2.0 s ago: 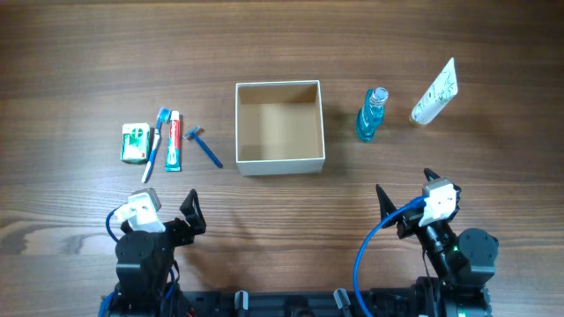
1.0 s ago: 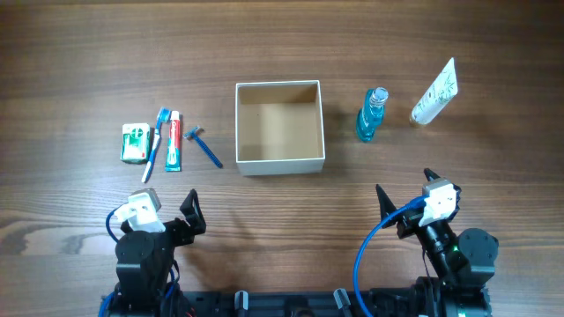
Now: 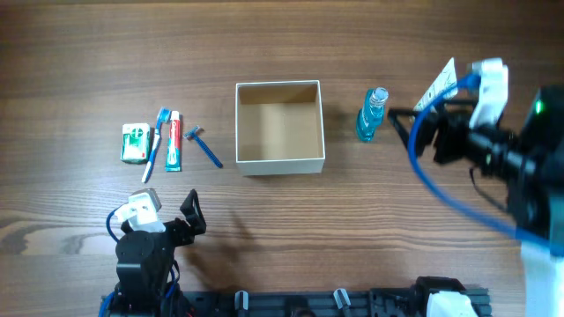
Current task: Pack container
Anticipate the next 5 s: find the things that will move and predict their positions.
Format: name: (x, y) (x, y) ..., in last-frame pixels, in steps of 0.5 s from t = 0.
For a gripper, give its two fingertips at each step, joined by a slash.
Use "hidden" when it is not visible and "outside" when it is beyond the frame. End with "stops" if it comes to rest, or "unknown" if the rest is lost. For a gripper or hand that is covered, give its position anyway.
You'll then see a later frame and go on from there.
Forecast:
blue mouthwash bottle: (371, 115) (371, 115) (371, 115) (371, 115) (371, 116) (373, 116) (374, 117) (329, 107) (303, 116) (303, 113) (308, 105)
robot's right gripper: (393, 105)/(434, 97) (358, 79)/(401, 79) (359, 94)/(399, 98) (359, 101)/(397, 106) (360, 103)/(393, 108) (367, 108)/(384, 110) (370, 111)/(385, 113) (330, 105)/(348, 103) (291, 112)/(308, 111) (307, 93)/(323, 94) (304, 95)/(319, 96)

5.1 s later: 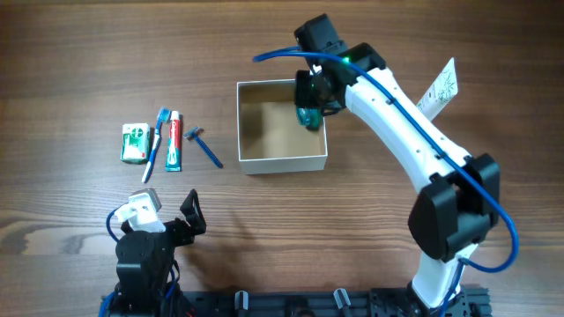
white lotion tube: (436, 95) (436, 95) (436, 95) (436, 95) (436, 95) (432, 96) (402, 102) (371, 107) (335, 118) (311, 126) (309, 128)
robot's right gripper: (303, 97)/(319, 98) (298, 100)/(328, 99) (306, 95)/(342, 93) (421, 49)/(466, 62) (431, 75)/(460, 83) (441, 84)/(442, 85) (445, 78)/(446, 78) (410, 87)/(411, 87) (342, 111)/(343, 111) (315, 110)/(316, 109) (312, 109)/(313, 109)

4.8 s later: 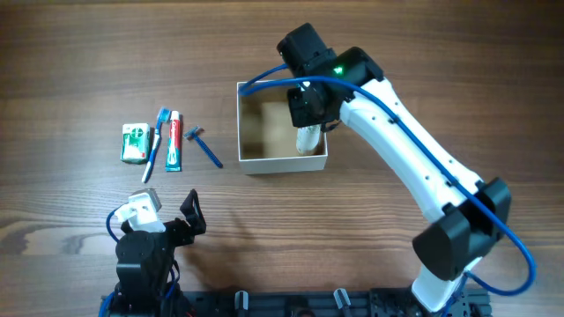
robot's left gripper: (153, 202)/(194, 192) (153, 202)/(194, 192) (153, 202)/(194, 192) (153, 202)/(194, 192) (167, 193)/(205, 187) (142, 171)/(187, 155) (97, 150)/(140, 130) (102, 145)/(144, 136) (106, 140)/(146, 134) (118, 147)/(146, 142) (122, 149)/(141, 146)
robot's right gripper: (311, 111)/(313, 111) (298, 111)/(327, 106) (328, 82)/(372, 80) (440, 61)/(487, 84) stops

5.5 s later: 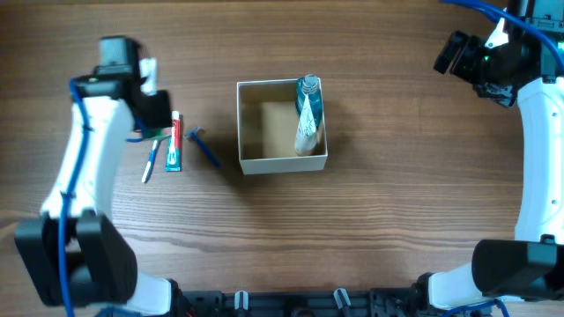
green and white soap pack: (154, 122) hidden (262, 116) (269, 122) stops
blue and white toothbrush: (155, 144) hidden (155, 144) (155, 144) (155, 144) (155, 144) (155, 145) (153, 149) (158, 148) (200, 118) (242, 109)
robot's left gripper: (148, 117)/(171, 115) (237, 95)/(258, 96) (254, 118)/(276, 116) (251, 117)/(278, 115) (183, 108)/(219, 101) (127, 134)/(160, 129) (136, 135)/(164, 136) (150, 135)/(158, 135) (153, 144)/(154, 144) (164, 106)/(165, 106) (260, 96)/(261, 96)

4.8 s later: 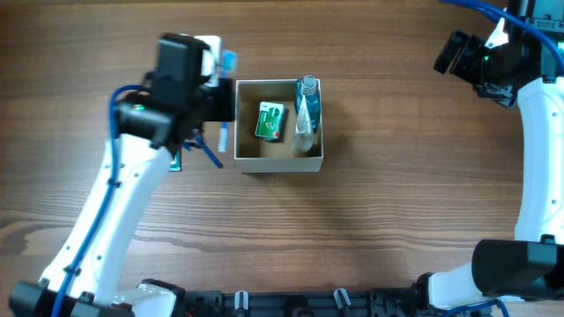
blue and white toothbrush: (226, 100) (267, 122) stops
red and teal toothpaste tube: (174, 142) (174, 142) (174, 142) (174, 142) (174, 142) (173, 142) (175, 140) (191, 128) (213, 125) (239, 128) (264, 131)
robot's left gripper: (231, 93)/(232, 93) (267, 113)/(268, 112) (260, 112)/(272, 111) (163, 106)/(189, 98) (161, 134)/(184, 131) (160, 134)/(179, 133) (170, 135)/(173, 135) (181, 138)/(181, 138) (242, 97)/(243, 97) (267, 116)/(267, 116) (252, 104)/(271, 105)

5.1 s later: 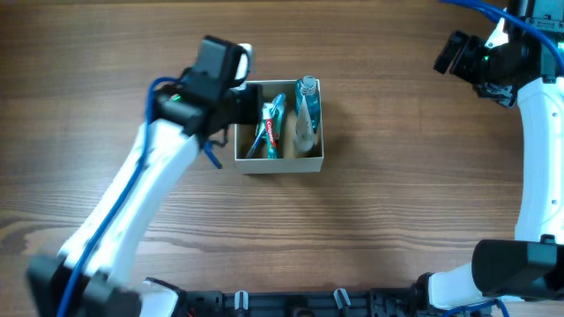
blue razor: (204, 146) (204, 146) (204, 146) (204, 146) (215, 123) (231, 111) (248, 124) stops
robot's left gripper: (239, 100)/(259, 101) (181, 138)/(201, 126) (198, 152)/(210, 142) (205, 149)/(205, 149) (199, 140)/(200, 139) (253, 108)/(253, 108) (245, 117)/(266, 119) (203, 105)/(253, 109) (143, 143)/(203, 147) (109, 161)/(167, 153) (148, 181)/(196, 182)

